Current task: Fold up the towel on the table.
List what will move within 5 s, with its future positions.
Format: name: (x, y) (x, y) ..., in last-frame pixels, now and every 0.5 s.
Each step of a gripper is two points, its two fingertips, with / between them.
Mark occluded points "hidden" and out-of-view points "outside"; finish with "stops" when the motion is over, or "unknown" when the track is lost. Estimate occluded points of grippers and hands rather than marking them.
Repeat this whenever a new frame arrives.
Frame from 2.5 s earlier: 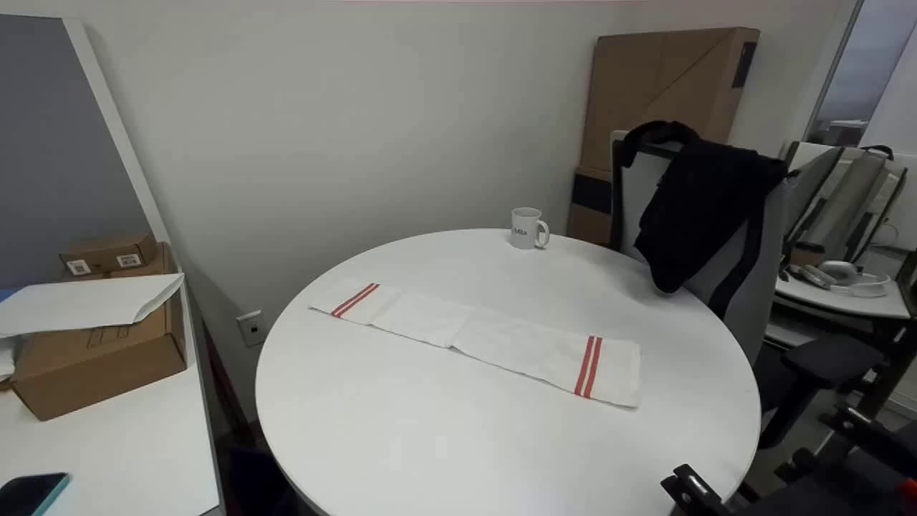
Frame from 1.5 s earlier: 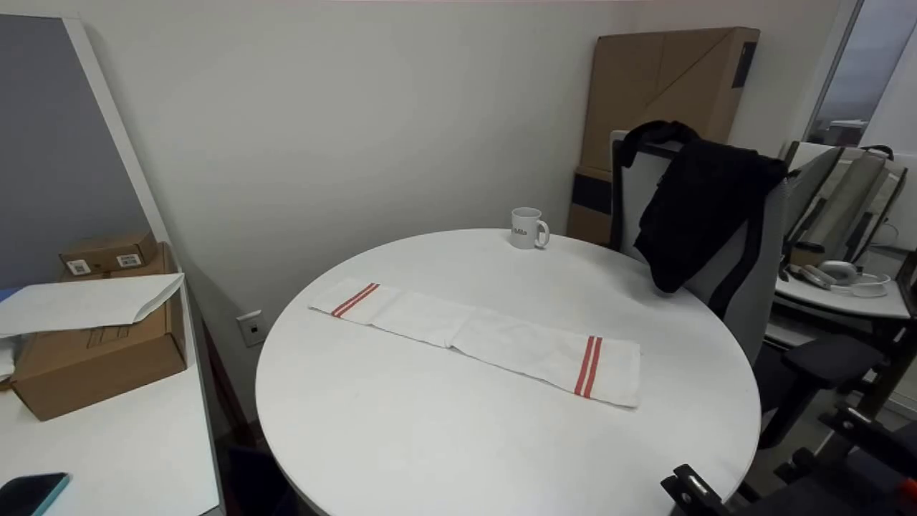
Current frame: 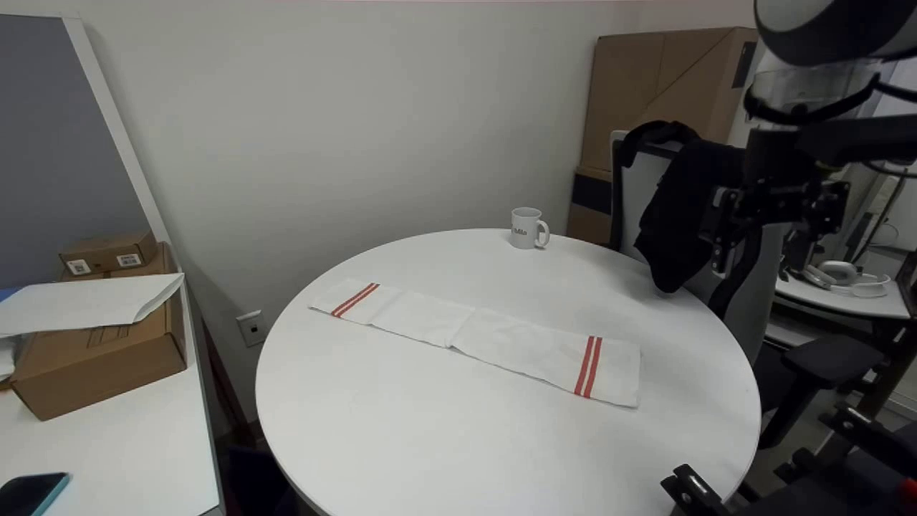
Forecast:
white towel with red stripes: (481, 337) (481, 337) (481, 337) (481, 337) (483, 337) (486, 337) (489, 337) (500, 336) (544, 332) (615, 326) (656, 302)
gripper: (794, 265)/(725, 273) (751, 317)/(686, 322) (714, 341)/(651, 337) (681, 360)/(624, 353) (656, 369)/(610, 363) (638, 371)/(621, 369) (635, 370)/(633, 369) (642, 352)/(640, 352) (683, 312)/(681, 311) (754, 280)/(751, 279) (779, 203)/(777, 202)

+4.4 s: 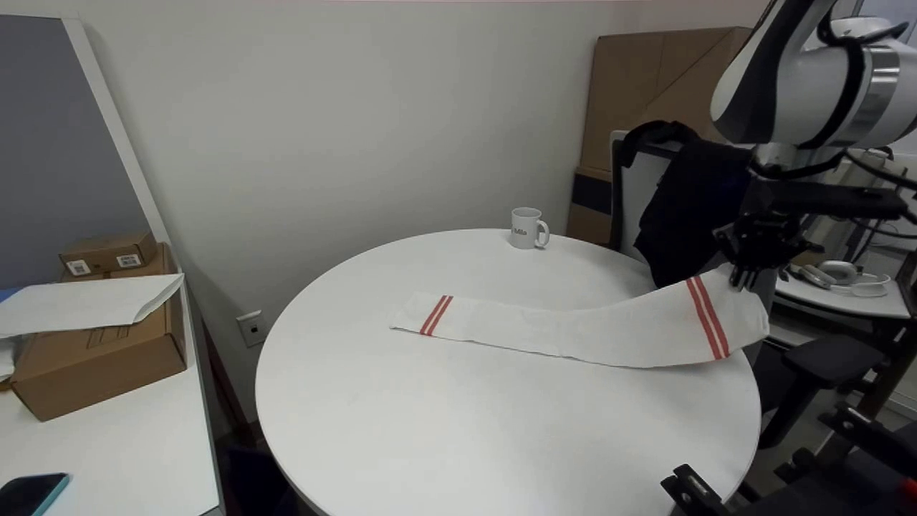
white towel with red stripes: (603, 330) (657, 310) (651, 269) (627, 250) (598, 229) (558, 207) (543, 232) (526, 250) (510, 261) (493, 269) (495, 273)
gripper: (740, 289)/(738, 289) (781, 222)/(778, 222) (746, 124)/(743, 124) (688, 81)/(685, 81) (628, 77)/(625, 77) (560, 44)/(558, 44) (550, 91)/(548, 90) (519, 121)/(517, 121) (474, 98)/(471, 98) (476, 134)/(473, 134) (487, 163)/(485, 163)

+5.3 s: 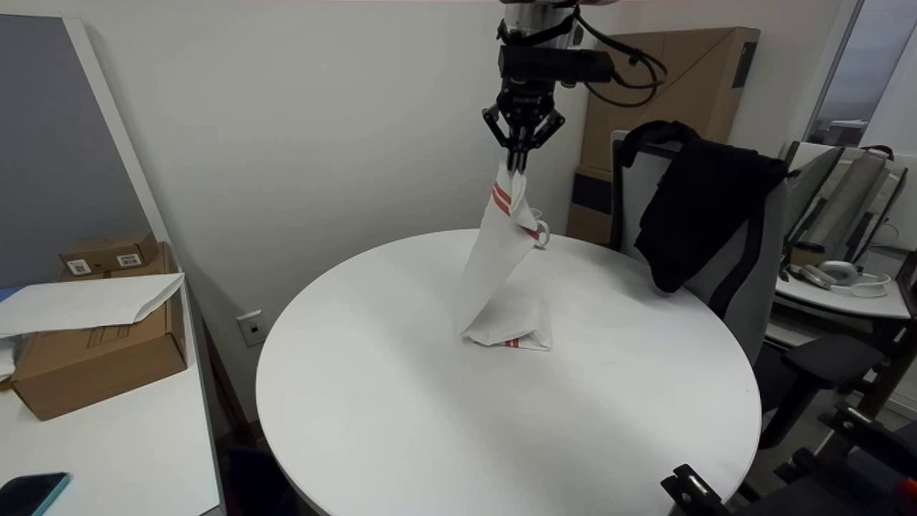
white towel with red stripes: (499, 275) (526, 277) (553, 287) (571, 294) (579, 299) (566, 299) (546, 298) (532, 297) (524, 299) (523, 304) (528, 310)
gripper: (516, 172)/(514, 172) (576, 174)/(574, 174) (607, 193)/(604, 193) (638, 215)/(636, 215) (655, 220)/(653, 220) (598, 225)/(596, 225) (546, 225)/(545, 225) (527, 215)/(525, 215) (503, 218)/(501, 218) (511, 232)/(510, 233) (531, 245)/(529, 245)

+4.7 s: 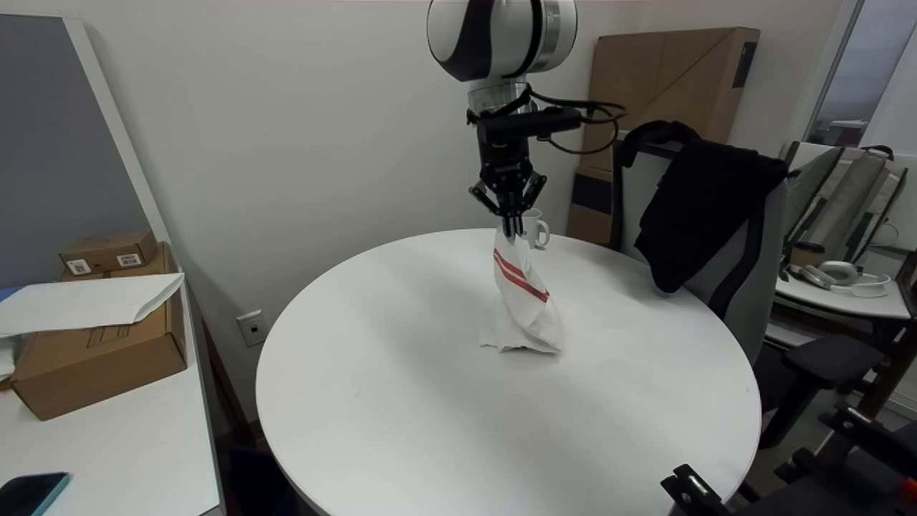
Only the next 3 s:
white towel with red stripes: (523, 307) (530, 311) (537, 315) (537, 330) stops
gripper: (516, 238)/(514, 238) (544, 248)/(542, 248) (578, 263)/(567, 268) (604, 267)/(571, 284) (642, 268)/(598, 292) (711, 276)/(656, 299) (716, 275)/(661, 298)

